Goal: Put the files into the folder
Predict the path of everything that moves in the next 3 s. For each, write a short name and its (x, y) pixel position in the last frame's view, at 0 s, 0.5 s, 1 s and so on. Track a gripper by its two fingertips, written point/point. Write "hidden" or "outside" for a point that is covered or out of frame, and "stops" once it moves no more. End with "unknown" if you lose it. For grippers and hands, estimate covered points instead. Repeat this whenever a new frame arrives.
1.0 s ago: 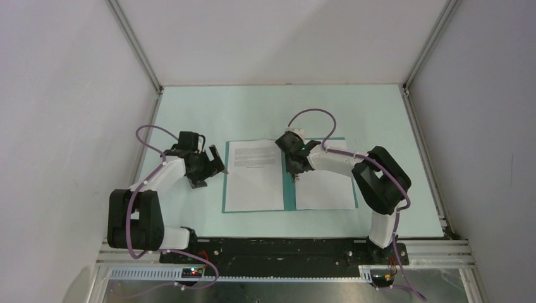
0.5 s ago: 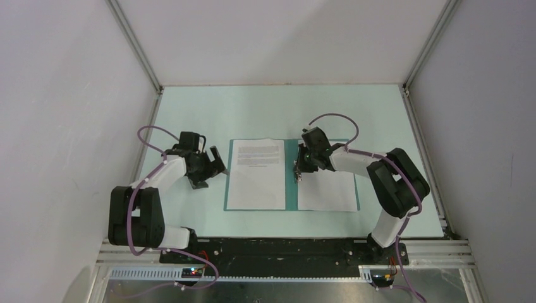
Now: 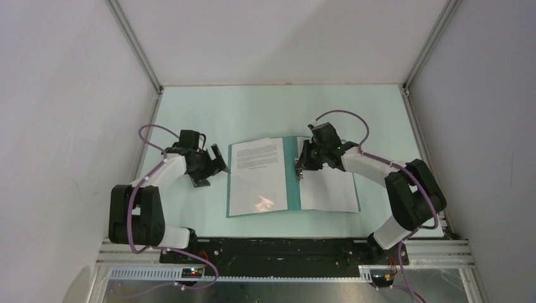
robot's left gripper: (210, 183)/(229, 172) (220, 176)/(237, 164) (226, 162)/(240, 151) (239, 151)/(255, 143) (269, 142)/(290, 138) (301, 148)/(322, 147) (297, 162)/(316, 160)
robot's right gripper: (297, 167)/(297, 167) (298, 161)/(298, 161) (297, 162)/(298, 162) (276, 176)/(276, 176) (290, 149)/(300, 154) (340, 154)/(352, 163) (338, 160)/(353, 169)

